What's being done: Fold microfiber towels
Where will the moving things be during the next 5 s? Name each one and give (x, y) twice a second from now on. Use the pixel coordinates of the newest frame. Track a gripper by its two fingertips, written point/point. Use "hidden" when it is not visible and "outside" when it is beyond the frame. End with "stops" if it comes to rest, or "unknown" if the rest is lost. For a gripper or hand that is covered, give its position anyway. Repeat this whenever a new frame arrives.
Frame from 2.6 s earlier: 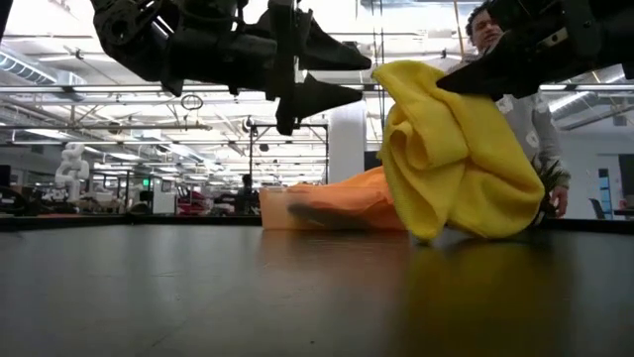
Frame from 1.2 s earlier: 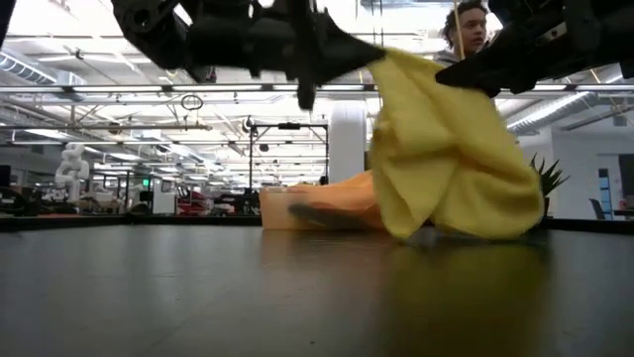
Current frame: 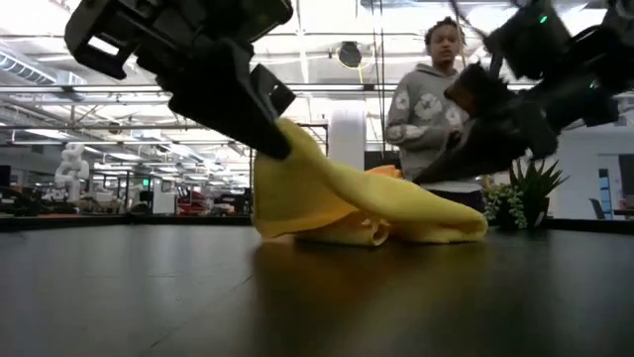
yellow microfiber towel: (353, 197) (355, 198) (355, 193) (372, 139) (347, 99) (198, 155) (247, 159) (289, 162) (308, 161) (320, 160) (322, 159)
left gripper: (285, 158)/(290, 150) (283, 163)/(288, 155) (285, 146)/(290, 139) (285, 0)/(291, 0) outside outside outside (316, 0)/(316, 0) (310, 0)/(310, 0) (307, 2)/(307, 0) (306, 9)/(307, 4)
right gripper: (412, 181)/(421, 179) (446, 201)/(455, 201) (468, 199)/(475, 200) (485, 67)/(491, 65) outside (480, 0)/(490, 0) (427, 28)/(434, 26) (376, 59)/(382, 54) (340, 98)/(348, 90) (327, 147)/(334, 139) (339, 173)/(346, 166)

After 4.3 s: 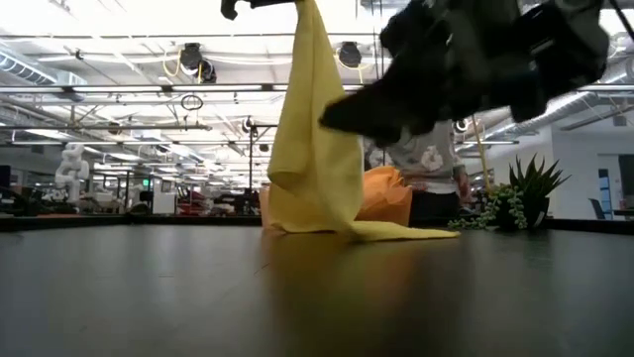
yellow microfiber towel: (319, 161) (322, 159) (323, 160) (324, 162) (324, 163) (322, 161) (319, 159) (317, 157) (319, 157) (342, 146) (385, 117)
left gripper: (307, 0)/(307, 0) (308, 5)/(308, 0) (304, 16)/(305, 11) (300, 28)/(302, 21) (297, 34)/(300, 28) (302, 22)/(304, 18) (306, 10)/(307, 8) (310, 1)/(310, 0) (312, 5)/(312, 1) (307, 12)/(308, 6) (301, 5)/(302, 2)
right gripper: (319, 122)/(327, 111) (339, 185)/(346, 180) (338, 153)/(346, 144) (337, 121)/(346, 108) (336, 101)/(345, 86) (330, 128)/(339, 117) (325, 156)/(333, 148) (326, 183)/(335, 178) (346, 205)/(362, 196) (380, 135)/(386, 135) (452, 0)/(457, 2)

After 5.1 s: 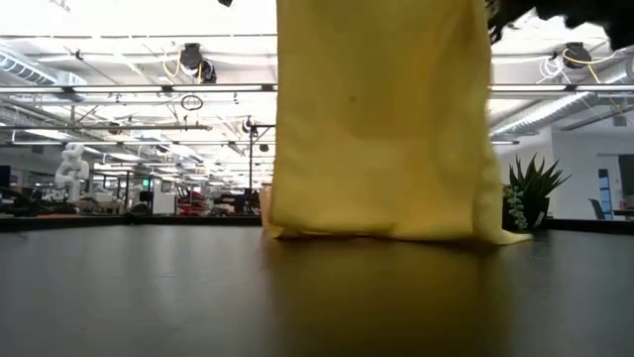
yellow microfiber towel: (383, 109) (441, 79) (436, 79) (430, 70) (402, 102) (372, 178) (380, 209) (378, 215) (378, 216) (383, 207) (386, 194)
left gripper: (300, 0)/(301, 0) outside outside outside outside outside (260, 106)/(264, 100) (252, 121)/(256, 116) (235, 131)/(240, 125) (208, 131)/(215, 123) (178, 126)/(186, 116)
right gripper: (461, 0)/(466, 0) outside outside outside outside outside (486, 118)/(491, 112) (478, 121)/(482, 115) (493, 119)/(496, 113) (550, 100)/(551, 92) (607, 73)/(608, 66)

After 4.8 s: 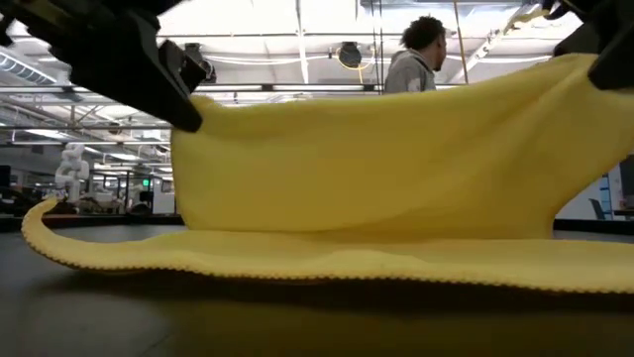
yellow microfiber towel: (386, 198) (386, 188) (382, 221) (367, 252) (367, 252) (367, 252) (367, 252) (378, 244) (406, 224) (394, 208) (396, 196)
left gripper: (195, 131)/(202, 122) (153, 118)/(161, 106) (124, 120)/(143, 100) (171, 131)/(201, 99) (241, 131)/(250, 121) (302, 115)/(308, 106) (340, 148)/(344, 140) (357, 160)/(360, 150) (367, 146)/(369, 130) (389, 119)/(389, 94) (402, 95)/(408, 66)
right gripper: (589, 79)/(590, 71) (632, 64)/(632, 58) (632, 111)/(628, 102) (614, 184)/(588, 176) (525, 193)/(518, 181) (512, 198)/(507, 189) (538, 225)/(531, 215) (524, 203)/(523, 198) (475, 140)/(480, 137) (423, 103)/(429, 101) (408, 87)/(414, 85)

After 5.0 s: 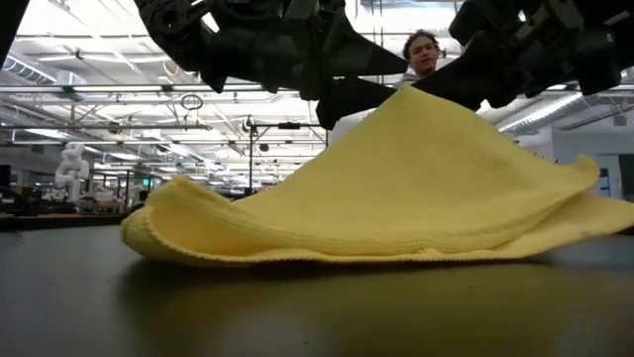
yellow microfiber towel: (396, 196) (408, 190) (419, 183) (421, 182) (421, 183) (395, 180) (369, 177) (370, 176) (383, 171) (413, 164) (395, 187)
left gripper: (402, 95)/(408, 66) (402, 89)/(406, 70) (401, 83)/(404, 74) (400, 85)/(402, 78) (396, 103)/(399, 96) (384, 97)/(388, 89) (373, 87)/(377, 79) (370, 91)/(374, 83) (370, 90)/(374, 83) (364, 101)/(369, 93) (357, 141)/(361, 134)
right gripper: (408, 87)/(414, 85) (406, 77)/(412, 75) (404, 67)/(410, 65) (403, 66)/(410, 65) (405, 71)/(413, 74) (435, 107)/(452, 112) (468, 149)/(492, 157) (480, 178)/(494, 188) (483, 155)/(490, 154) (497, 106)/(503, 104) (477, 143)/(484, 140)

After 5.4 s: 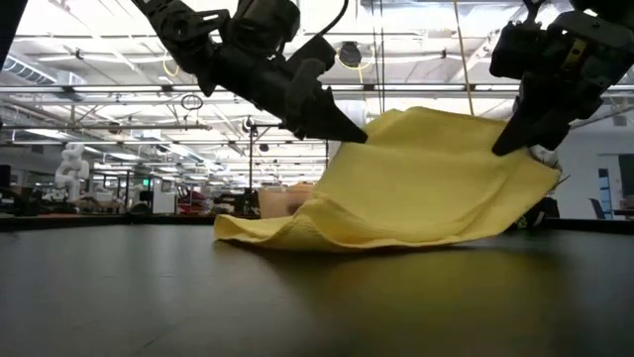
yellow microfiber towel: (408, 190) (408, 183) (407, 183) (404, 185) (400, 188) (401, 185) (405, 178) (407, 175) (395, 184) (364, 202) (339, 213)
left gripper: (364, 143)/(368, 137) (371, 128)/(375, 121) (372, 126)/(375, 119) (373, 128)/(376, 121) (374, 129)/(378, 122) (373, 125)/(376, 118) (370, 117)/(373, 110) (361, 117)/(364, 110) (333, 150)/(335, 145) (316, 176)/(318, 169) (300, 190)/(301, 181)
right gripper: (492, 152)/(498, 148) (497, 157)/(503, 153) (493, 154)/(499, 150) (487, 160)/(493, 156) (481, 166)/(487, 162) (479, 154)/(485, 150) (480, 130)/(486, 126) (475, 108)/(481, 104) (441, 109)/(447, 106) (382, 162)/(387, 163) (342, 197)/(345, 204)

